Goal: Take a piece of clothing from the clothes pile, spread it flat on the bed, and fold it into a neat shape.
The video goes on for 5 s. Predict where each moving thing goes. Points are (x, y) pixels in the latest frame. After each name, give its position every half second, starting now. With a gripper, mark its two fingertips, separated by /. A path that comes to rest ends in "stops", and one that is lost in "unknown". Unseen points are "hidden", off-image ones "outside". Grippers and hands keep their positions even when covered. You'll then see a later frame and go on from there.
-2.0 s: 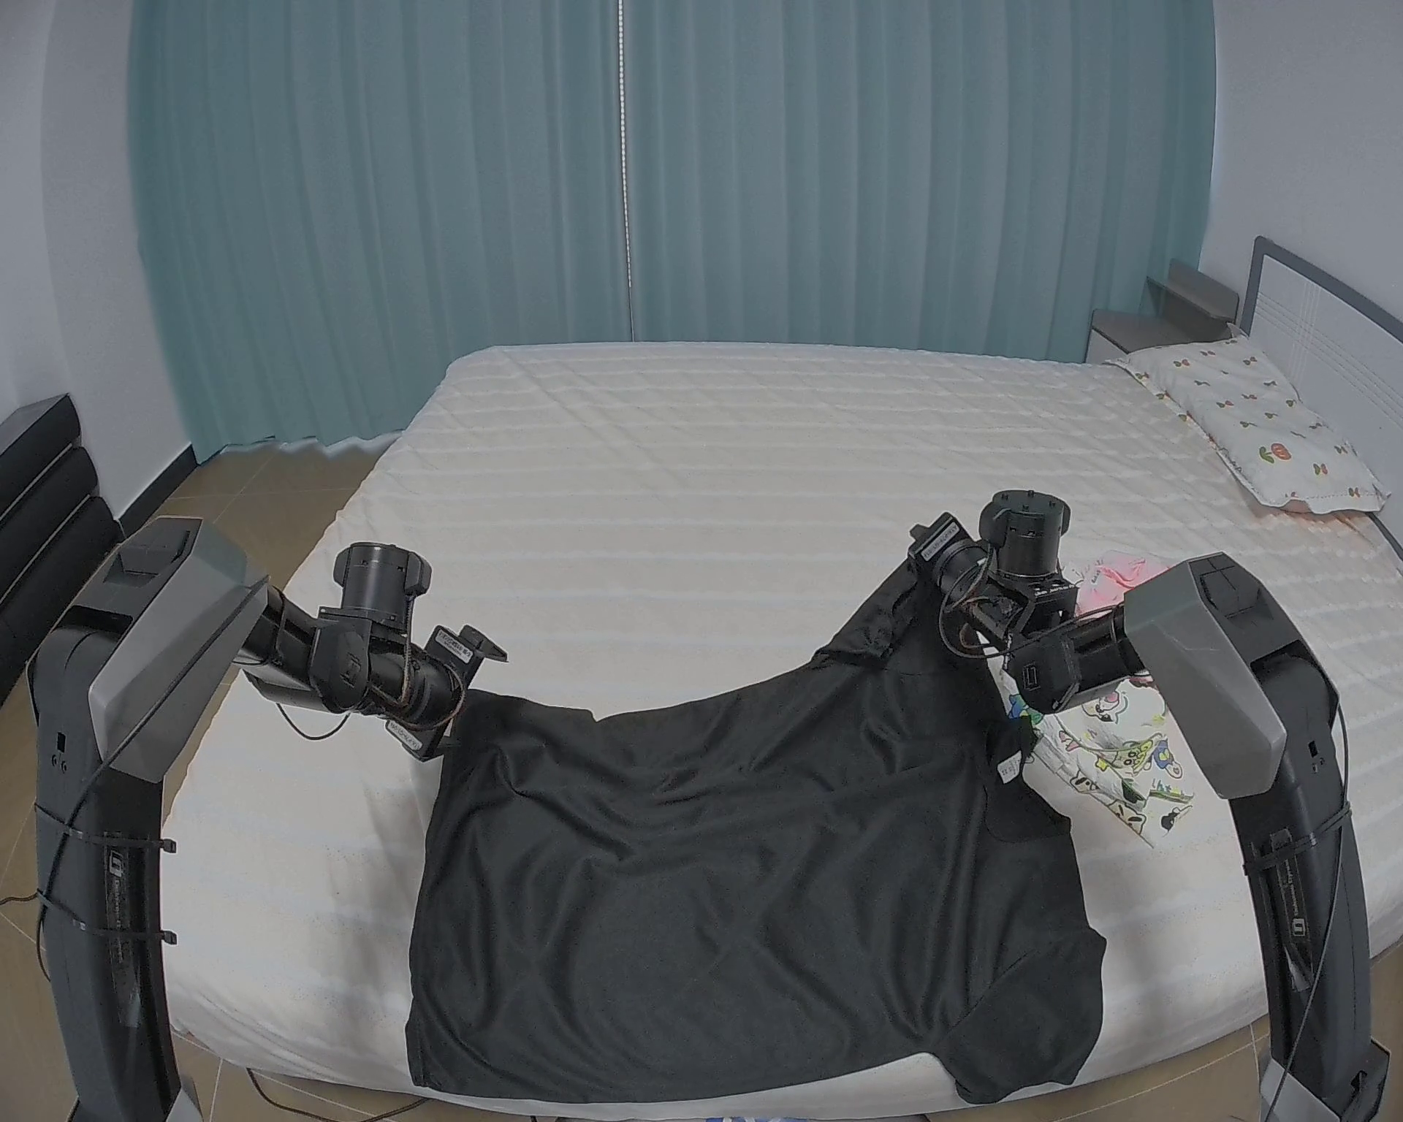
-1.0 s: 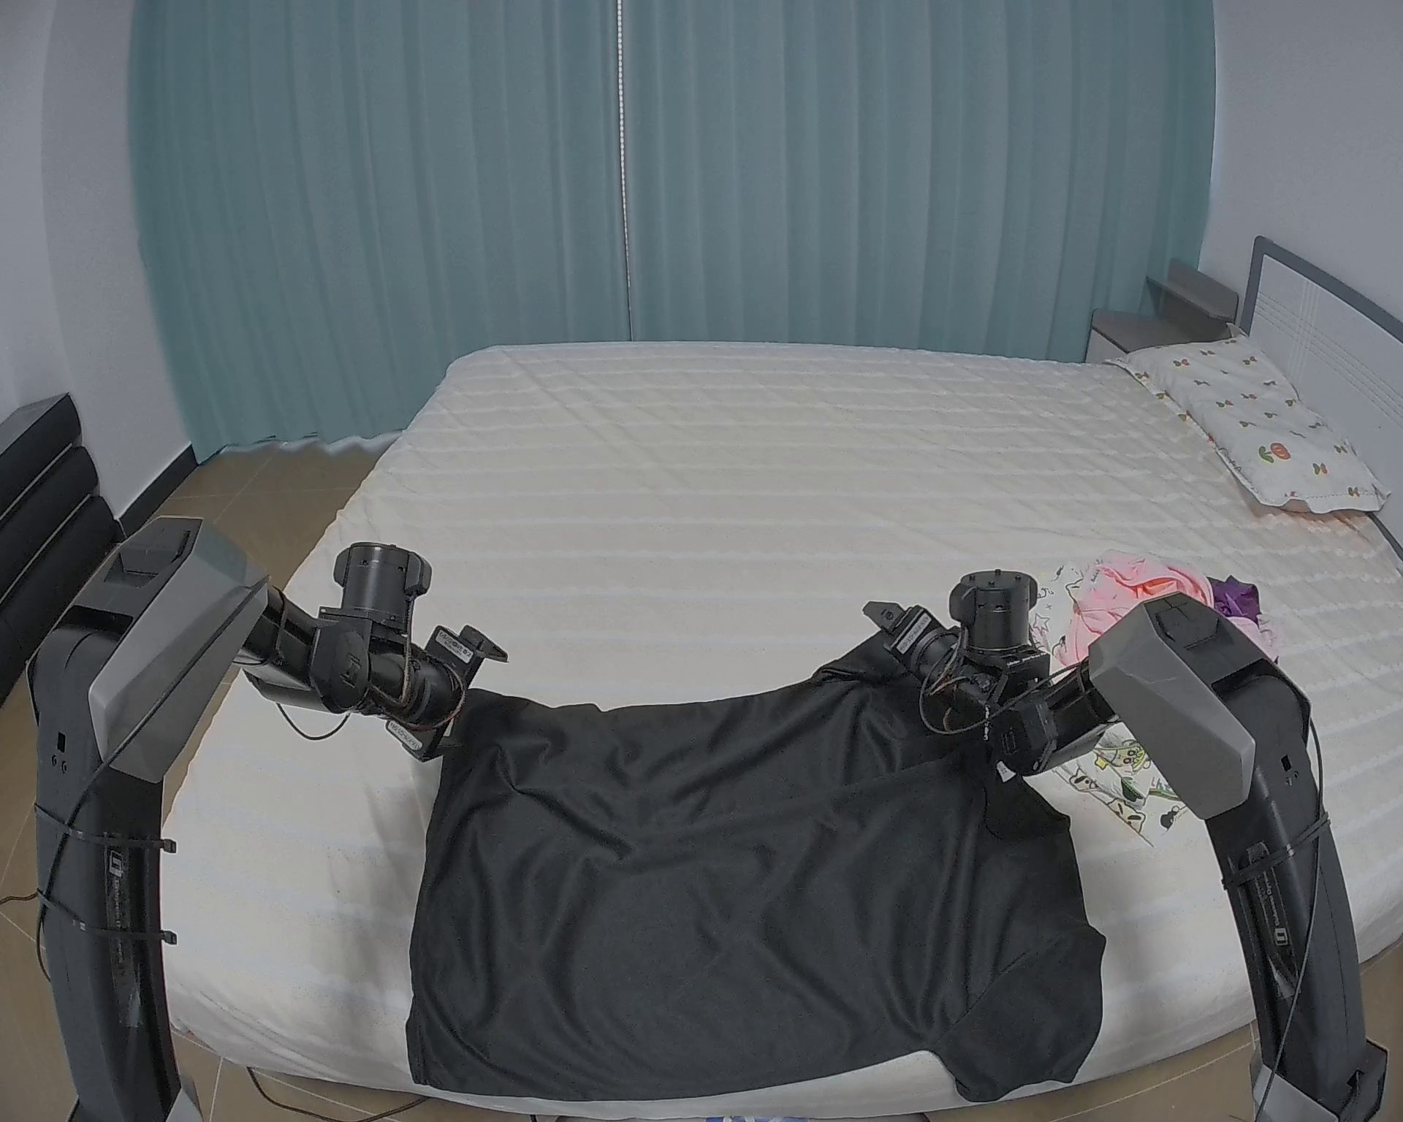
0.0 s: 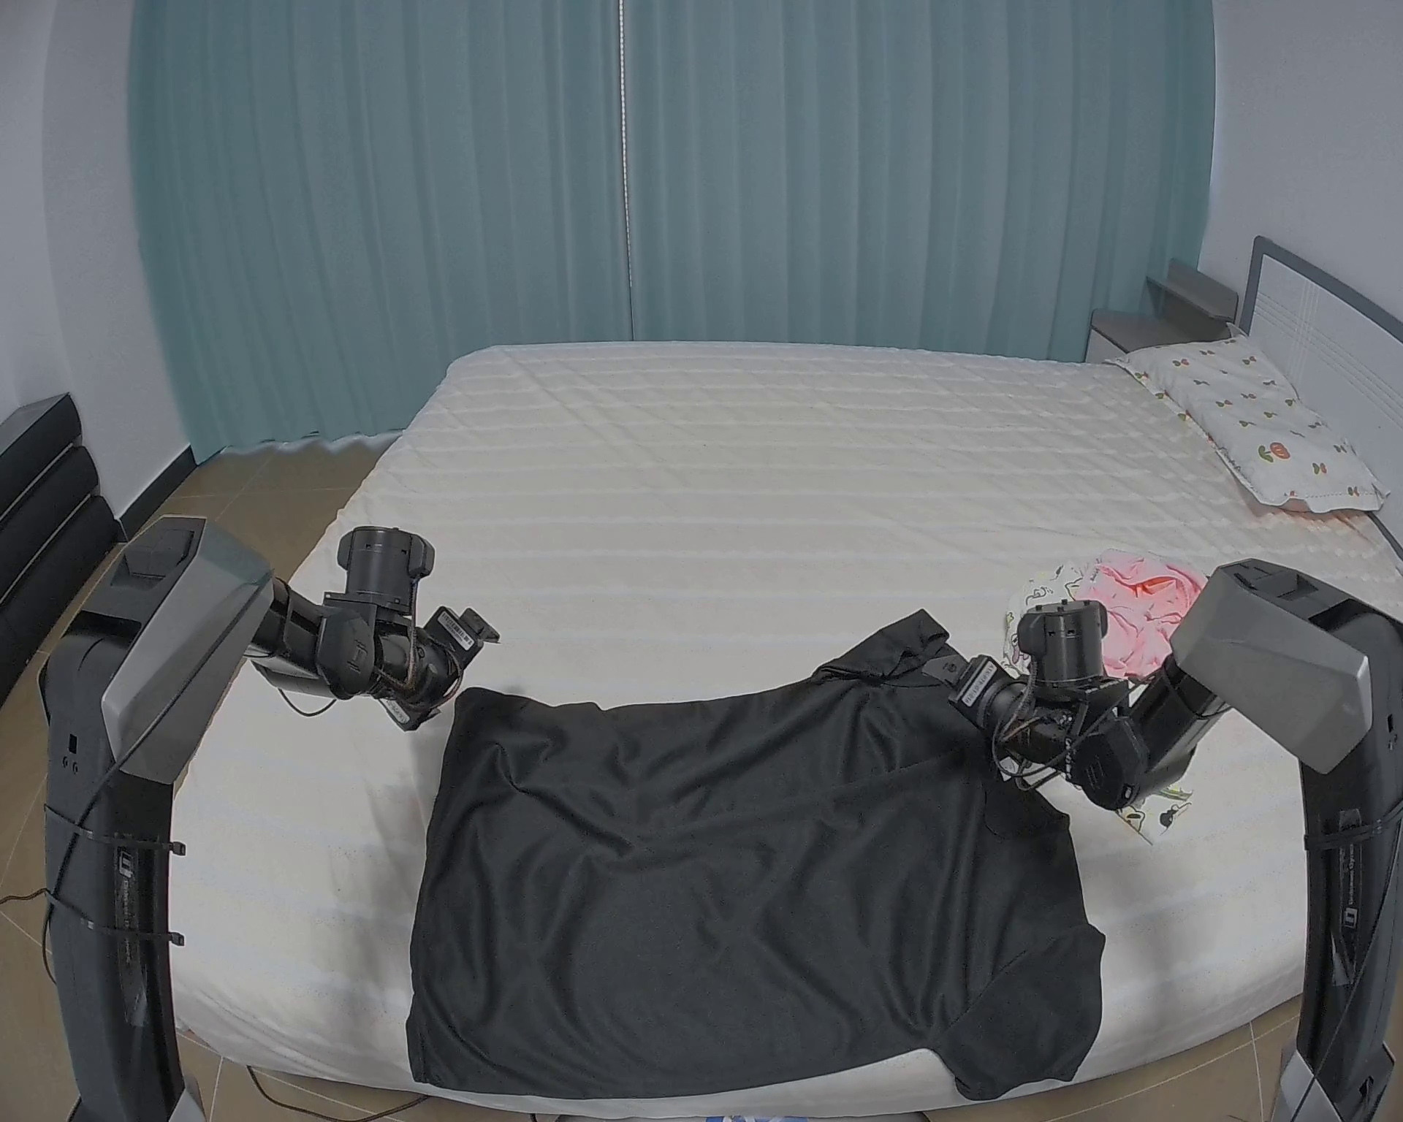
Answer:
robot's left gripper: (444, 706)/(501, 639) (460, 719)/(518, 659) (482, 698)/(486, 694) (449, 680)/(452, 676) (419, 674)/(440, 645) (417, 706)/(459, 632) stops
robot's right gripper: (940, 667)/(1000, 723) (987, 662)/(1026, 727) (985, 672)/(1025, 738) (987, 671)/(1026, 736) (989, 667)/(1028, 733) (955, 633)/(1007, 689) (920, 633)/(986, 667) (925, 652)/(976, 678) (962, 610)/(965, 613) (970, 553)/(974, 556) (961, 544)/(976, 553)

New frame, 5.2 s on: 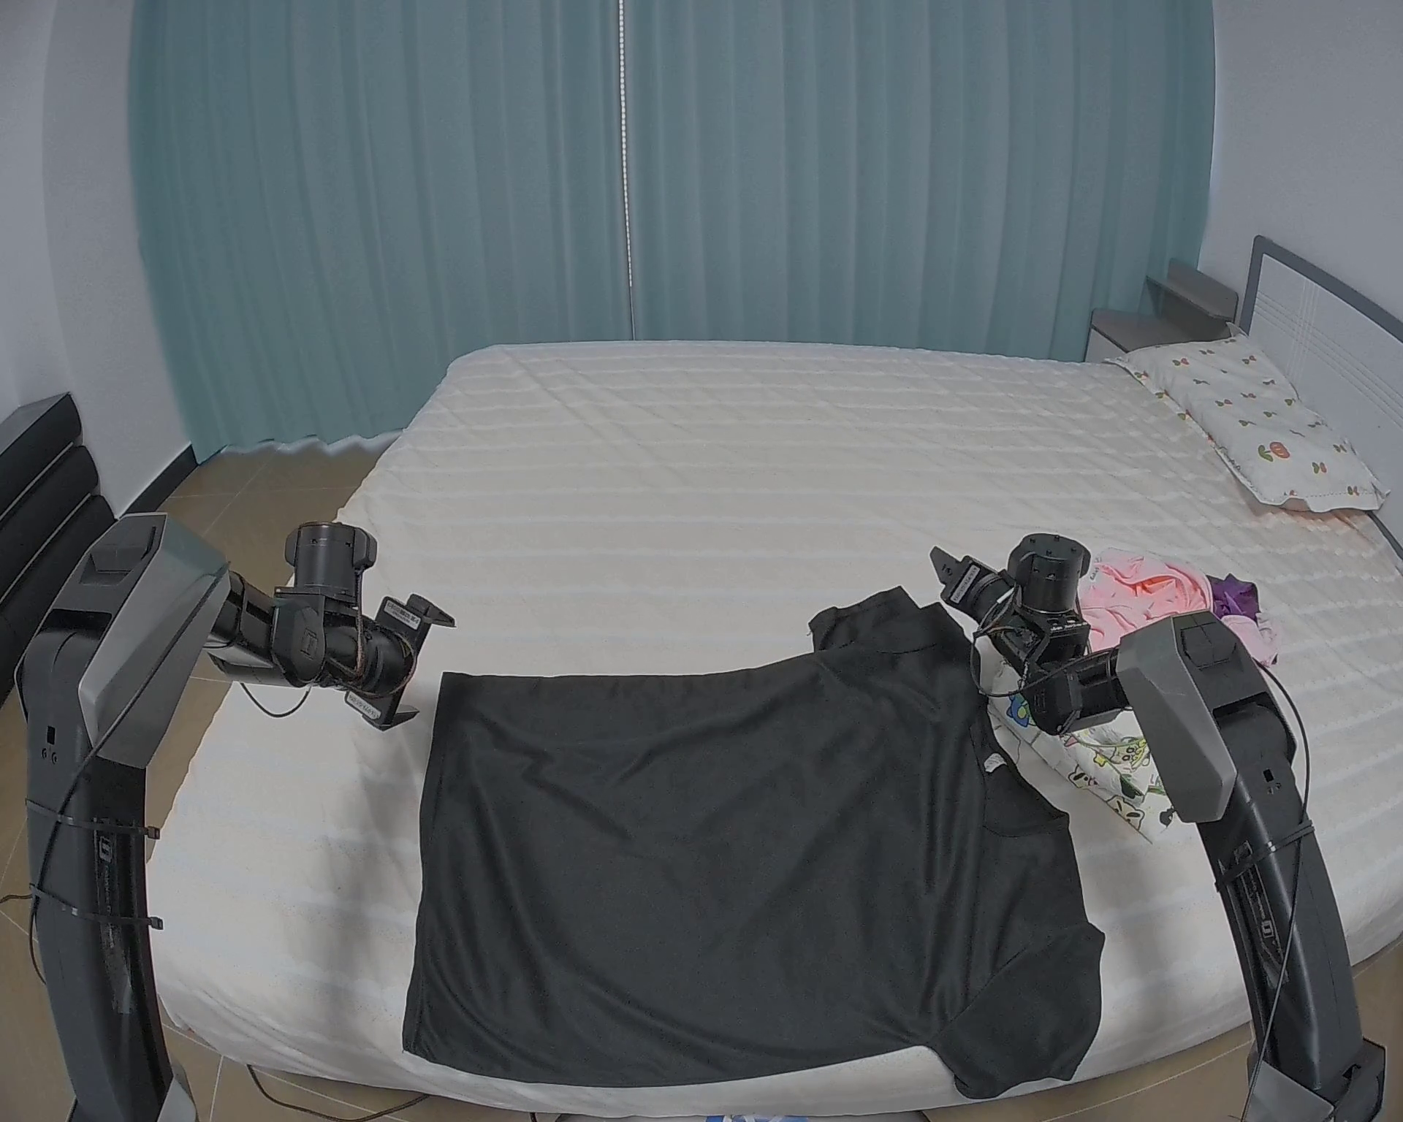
black T-shirt: (752, 861) (752, 861) (751, 823) (750, 776) (750, 739) (748, 738) (746, 737) (744, 732) (742, 726) stops
robot's left gripper: (416, 707)/(451, 624) (416, 704)/(451, 619) (407, 726)/(447, 635) (402, 865)/(468, 800) (426, 908)/(506, 863) (437, 901)/(511, 861) (461, 893)/(466, 890) (449, 879)/(453, 876) (448, 870)/(452, 866) stops
robot's right gripper: (936, 547)/(992, 578) (943, 590)/(1007, 622) (986, 660)/(1049, 702) (1021, 719)/(1068, 780) (1020, 740)/(1064, 802) (1020, 742)/(1063, 804) (1027, 750)/(1071, 810) (1018, 781)/(1070, 828) (1030, 774)/(1037, 780) (1016, 713)/(1026, 723) (1035, 742)/(1082, 791)

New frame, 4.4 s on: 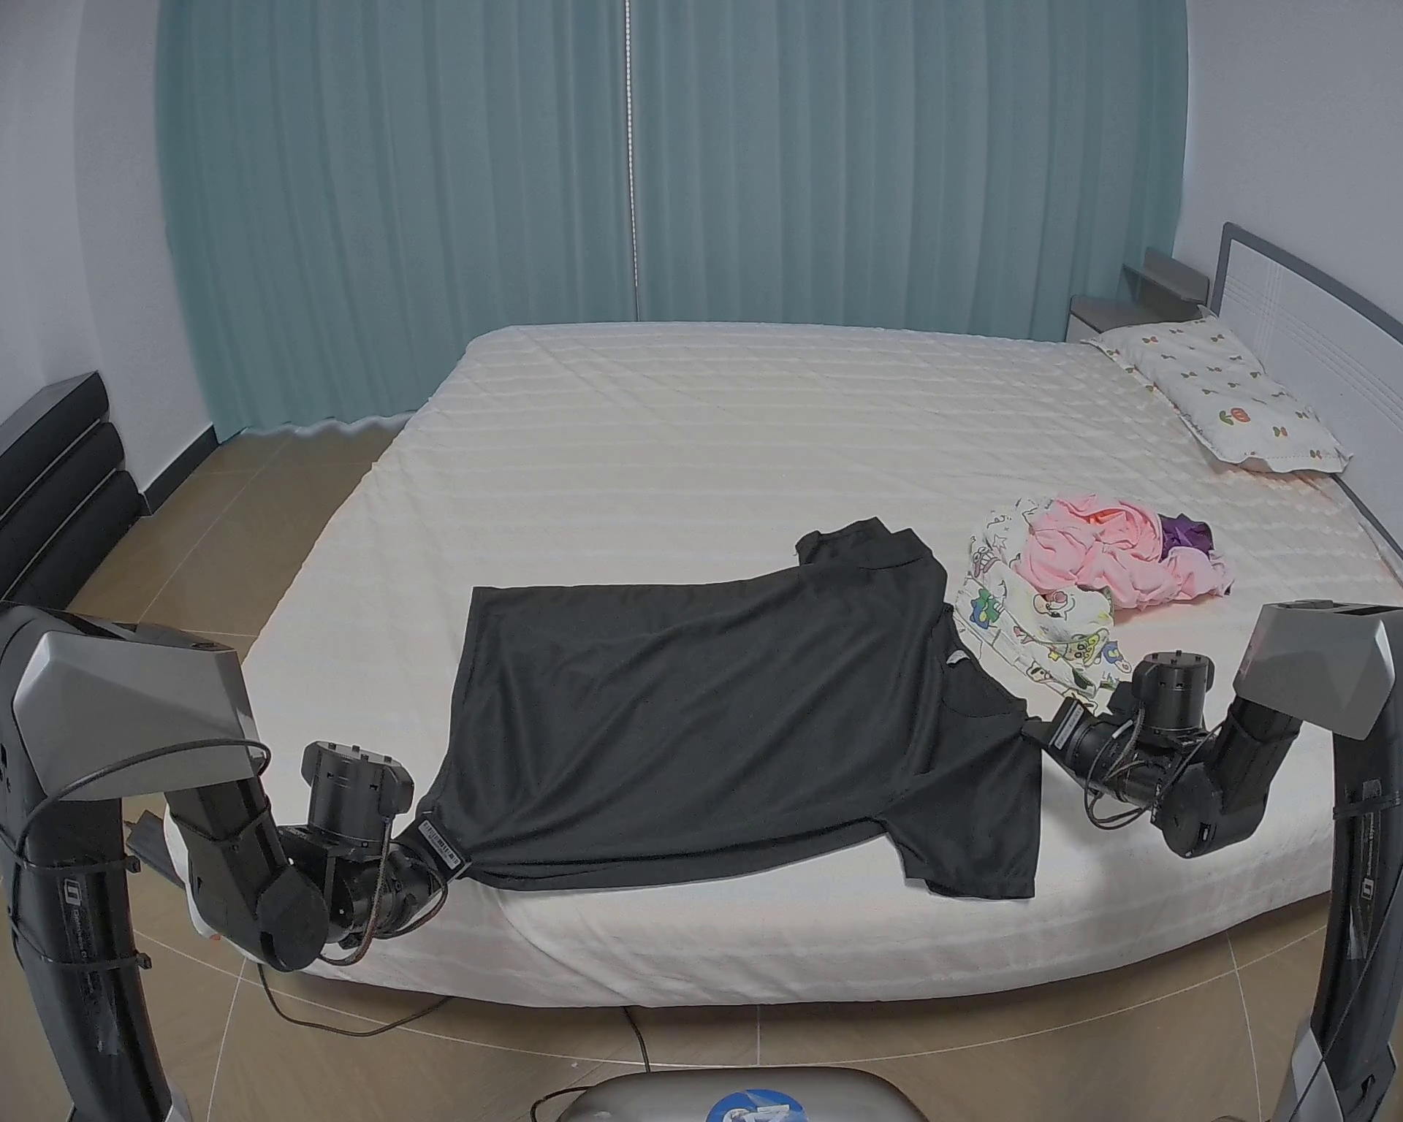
black T-shirt: (741, 721) (741, 721) (741, 721) (741, 721) (741, 721) (741, 721) (750, 717) (749, 733) (744, 752) stops
robot's left gripper: (446, 862)/(450, 858) (449, 863)/(454, 859) (449, 865)/(454, 860) (450, 864)/(454, 860) (450, 864)/(454, 860) (449, 863)/(453, 859) (431, 832)/(435, 828) (410, 845)/(415, 841) (399, 887)/(405, 885) stops
robot's right gripper: (1027, 720)/(1030, 723) (1030, 717)/(1076, 766) (1009, 789)/(1059, 831) (985, 745)/(1041, 768) (994, 750)/(1021, 762) (1030, 749)/(1033, 751) (1086, 774)/(1088, 776) (1103, 816)/(1105, 818) (1111, 864)/(1113, 865) (1089, 863)/(1094, 867) (990, 849)/(1039, 869)

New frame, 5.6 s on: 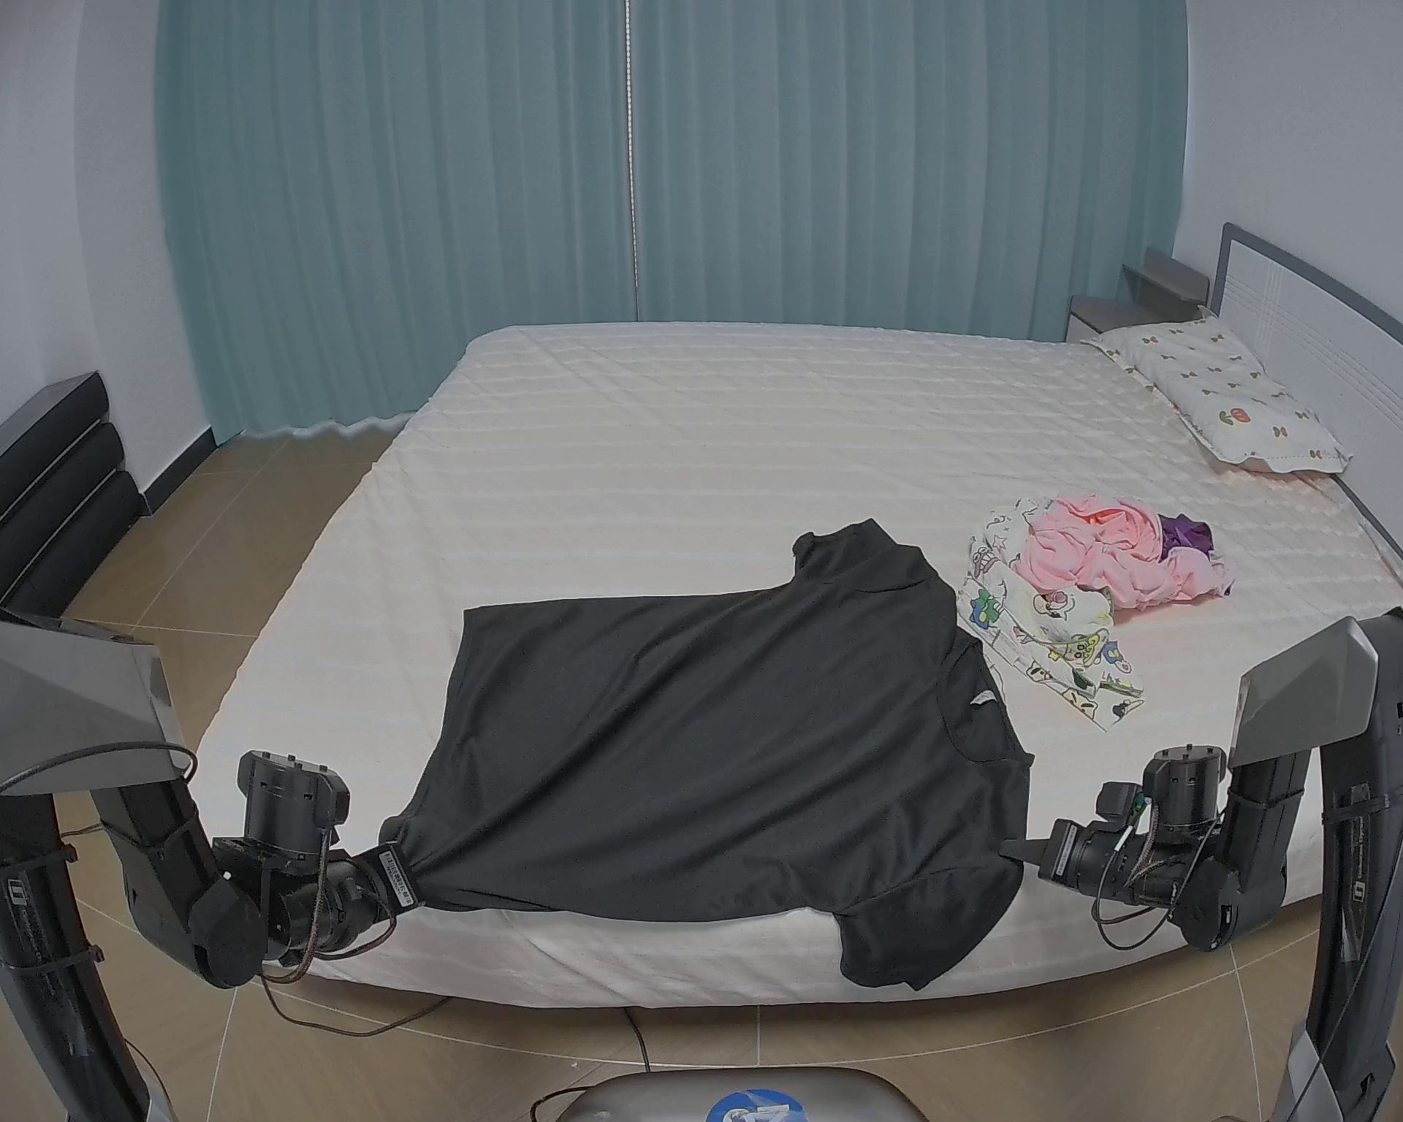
black T-shirt: (741, 756) (750, 754) (755, 770) (756, 775) (760, 760) (764, 731) (765, 722) stops
robot's left gripper: (400, 881)/(406, 879) (399, 878)/(404, 875) (395, 890)/(401, 887) (390, 893)/(396, 892) (401, 847)/(406, 844) (401, 779)/(406, 774) (395, 790)/(400, 785) (414, 738)/(419, 733) (444, 722)/(448, 717) (448, 734)/(470, 706) (417, 759)/(469, 680)
robot's right gripper: (1010, 837)/(1013, 839) (1072, 823)/(1074, 825) (1097, 866)/(1098, 867) (1102, 857)/(1103, 859) (1083, 807)/(1085, 808) (1076, 744)/(1078, 746) (1086, 737)/(1088, 738) (1066, 721)/(1068, 722) (1026, 700)/(1029, 702) (1003, 695)/(1032, 717) (1038, 659)/(1076, 720)

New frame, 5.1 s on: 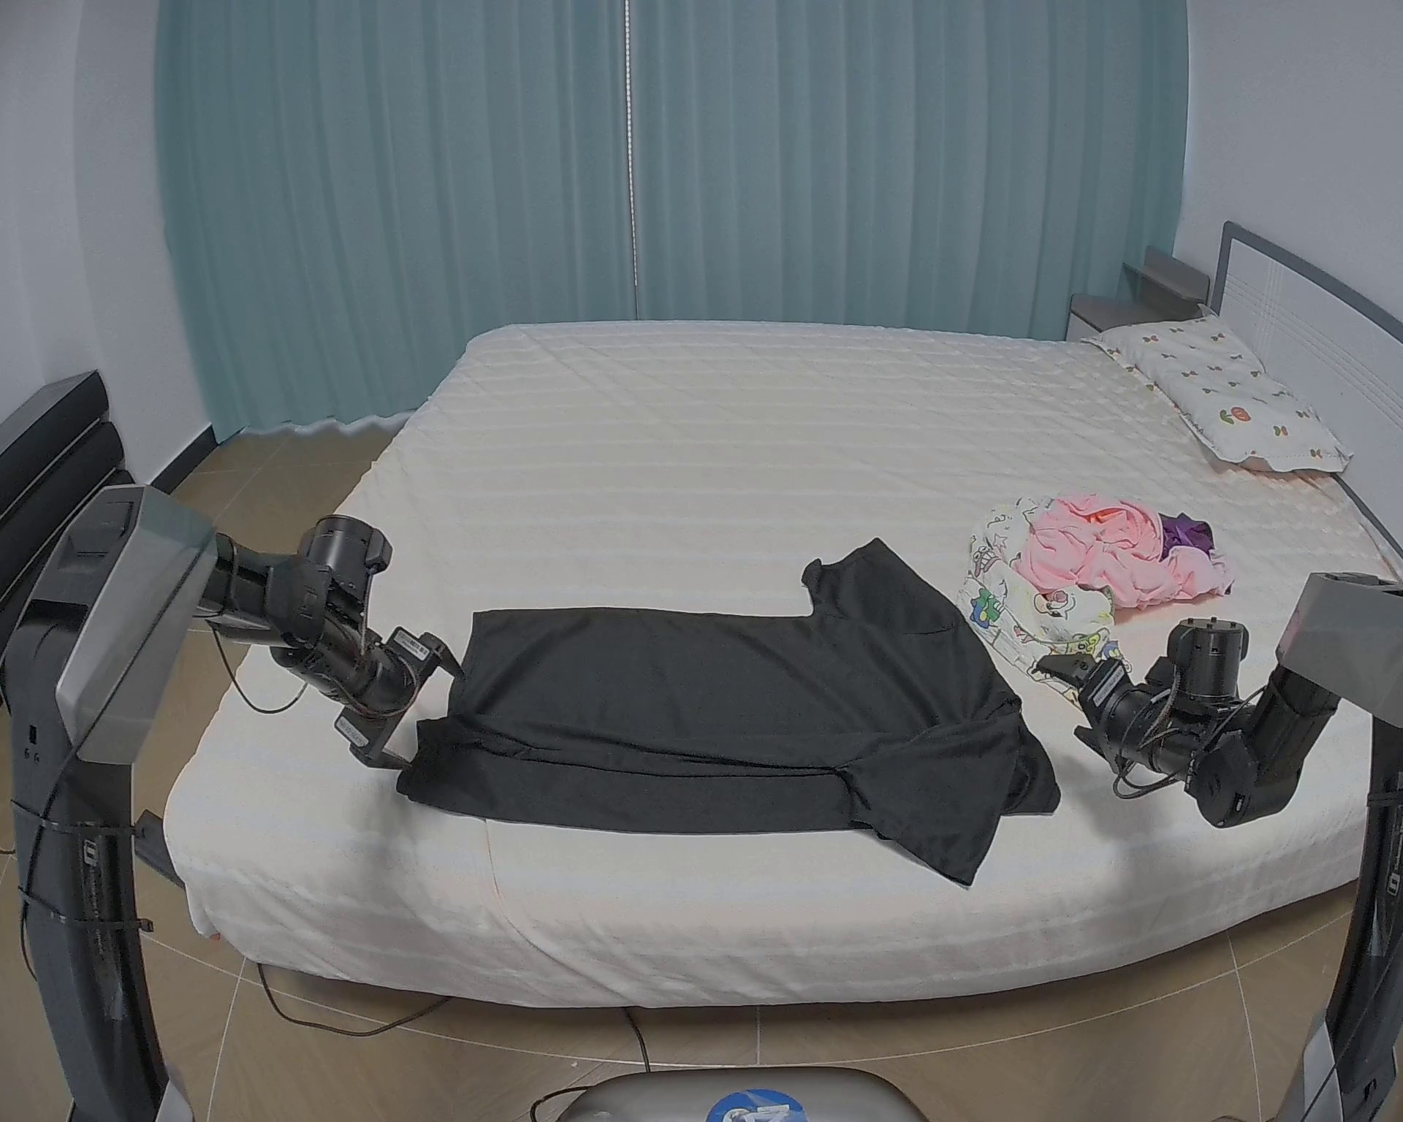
black T-shirt: (761, 719) (761, 745) (761, 770) (761, 791) stops
robot's left gripper: (403, 762)/(454, 681) (396, 790)/(443, 701) (398, 800)/(446, 710) (401, 802)/(456, 720) (403, 836)/(467, 764) (408, 850)/(470, 776) (432, 807)/(435, 803) (429, 762)/(432, 757) (426, 750)/(432, 738) (400, 814)/(450, 734) (377, 820)/(446, 766)
robot's right gripper: (1049, 660)/(1082, 728) (1054, 662)/(1077, 740) (1043, 679)/(1069, 754) stops

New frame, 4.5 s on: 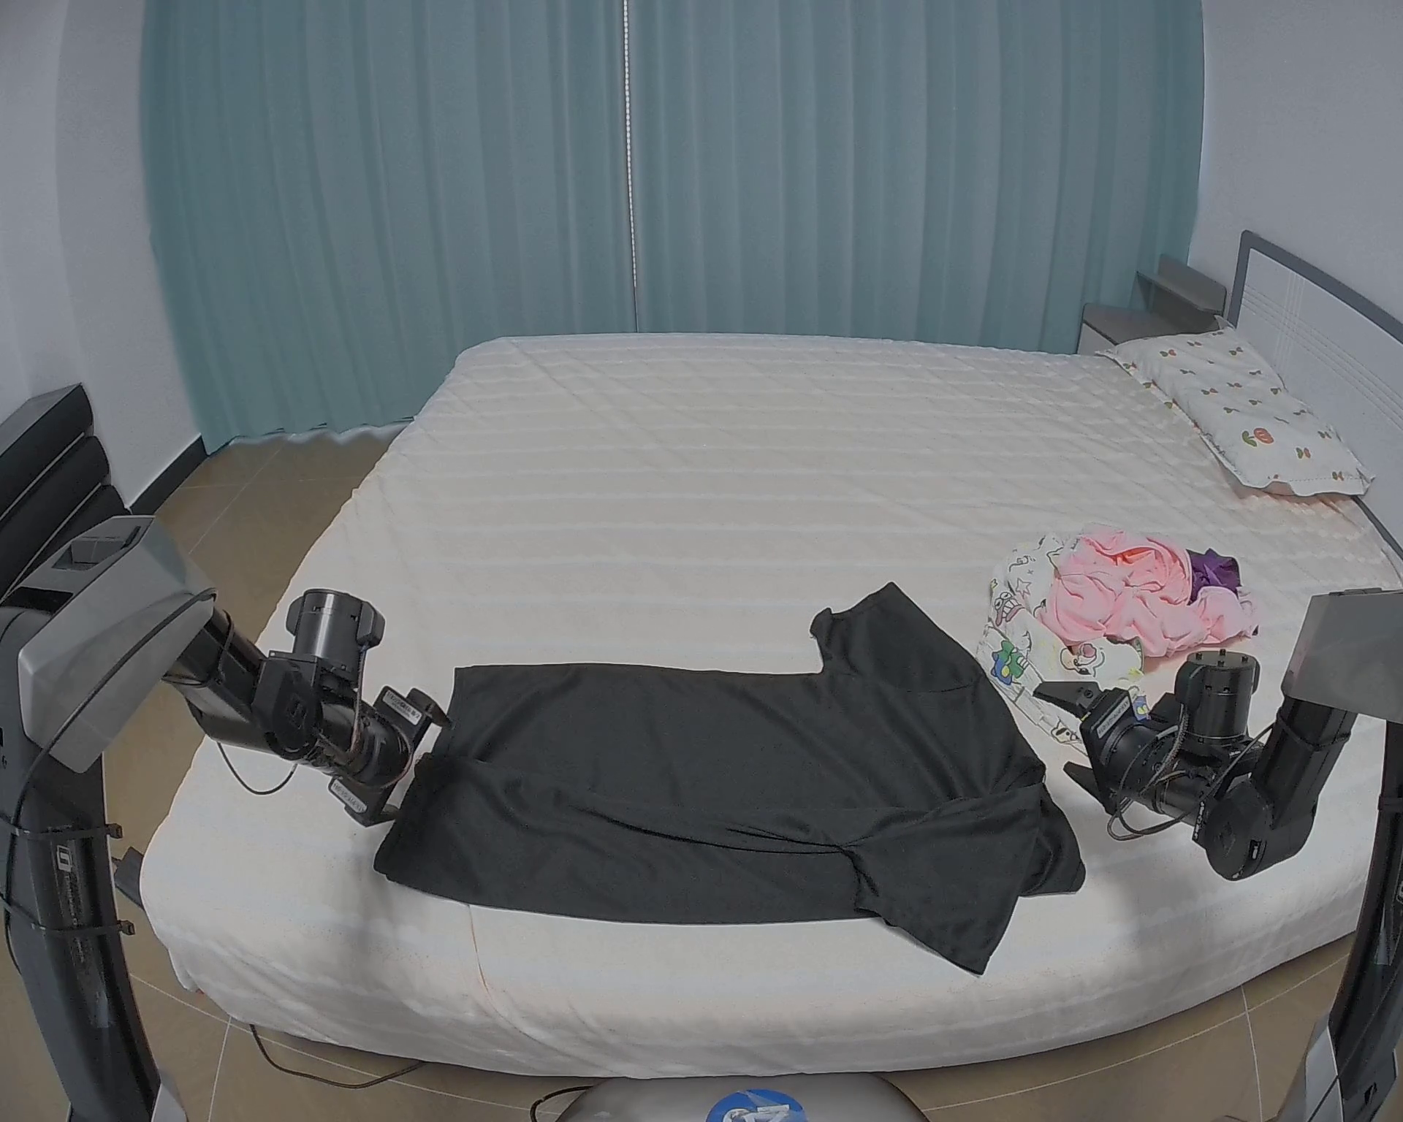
robot's left gripper: (400, 814)/(450, 734) (377, 820)/(446, 766) (393, 838)/(439, 808) (387, 858)/(392, 856) (360, 886)/(397, 869) (353, 819)/(425, 769) (394, 815)/(467, 781) (427, 807)/(431, 805) (421, 804)/(425, 802) stops
robot's right gripper: (1043, 686)/(1070, 760) (1043, 687)/(1070, 762) (1041, 689)/(1068, 763) (1042, 689)/(1069, 763) (1042, 689)/(1070, 763) (1042, 688)/(1069, 762) (1038, 690)/(1067, 763) (1032, 698)/(1065, 766) (996, 737)/(1052, 774) (980, 748)/(1042, 766) (1008, 779)/(1015, 780)

